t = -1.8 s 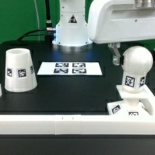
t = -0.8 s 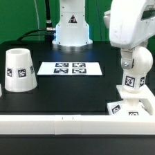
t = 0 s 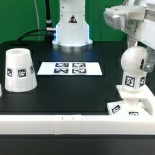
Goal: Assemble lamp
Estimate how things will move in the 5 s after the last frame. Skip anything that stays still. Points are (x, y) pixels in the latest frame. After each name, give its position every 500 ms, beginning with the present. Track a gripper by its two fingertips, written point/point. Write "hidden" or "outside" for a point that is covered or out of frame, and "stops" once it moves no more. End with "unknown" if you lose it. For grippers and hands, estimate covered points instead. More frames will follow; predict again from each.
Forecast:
gripper: (145, 69)/(132, 58) (143, 68)/(129, 59) (139, 68)/(130, 60) (132, 67)/(137, 60) (129, 66)/(143, 61) (125, 65)/(148, 62) (123, 65)/(152, 65) (124, 62)/(153, 66) (125, 62)/(152, 67) (129, 62)/(147, 67) (130, 61)/(149, 68)

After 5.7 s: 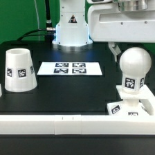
white lamp bulb: (135, 70) (135, 70) (135, 70) (135, 70) (135, 70) (135, 70) (134, 70) (133, 69) (132, 69) (130, 69) (128, 69)
white square lamp base: (130, 105) (130, 105) (130, 105) (130, 105) (130, 105) (130, 105) (130, 105) (130, 105) (128, 104) (127, 104) (126, 105)
gripper: (124, 62)/outside (119, 64)/outside (118, 67)/(151, 61) (119, 68)/(144, 60) (126, 69)/(138, 60) (136, 70)/(132, 61) (142, 70)/(127, 61) (145, 71)/(123, 62) (142, 71)/(124, 63) (136, 71)/(123, 62) (126, 70)/(126, 62)

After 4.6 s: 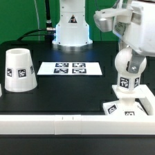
white lamp bulb: (130, 69) (128, 70) (129, 70) (130, 69) (129, 67) (126, 66) (123, 65) stops
white square lamp base: (127, 104) (125, 105) (125, 105) (126, 104) (124, 102) (121, 101) (119, 100) stops
gripper: (133, 71)/(123, 62) (124, 70)/(126, 62) (120, 69)/(131, 63) (117, 67)/(139, 64) (115, 64)/(142, 63) (112, 63)/(141, 63) (111, 60)/(147, 61) (90, 38)/(125, 38) (80, 37)/(115, 37) (55, 40)/(87, 39) (40, 46)/(71, 45)

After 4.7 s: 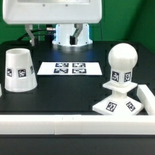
white conical lampshade: (20, 70) (20, 70) (20, 70) (20, 70) (20, 70) (20, 70) (20, 70) (23, 69) (21, 66) (42, 55) (69, 28)
gripper: (40, 45)/(71, 44) (40, 46)/(71, 45) (25, 37)/(54, 36) (23, 38)/(51, 36) (21, 40)/(47, 39) (20, 50)/(46, 48) (19, 57)/(44, 55) (29, 57)/(35, 57) (32, 56)/(33, 56) (55, 47)/(57, 46) (83, 12)/(85, 12)

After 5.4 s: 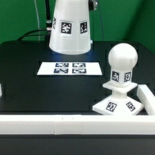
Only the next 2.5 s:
white lamp bulb: (122, 64) (122, 64) (122, 64) (119, 65) hidden hidden
white square lamp base: (119, 100) (119, 100) (119, 100) (115, 101) (114, 100) (112, 100)
white conical lampshade: (71, 25) (96, 10) (119, 24) (118, 43) (116, 55) (115, 66)
gripper: (86, 11)/(88, 11) outside (137, 7)/(140, 6) (136, 34)/(138, 33) (128, 37)/(131, 36) (109, 35)/(139, 32)

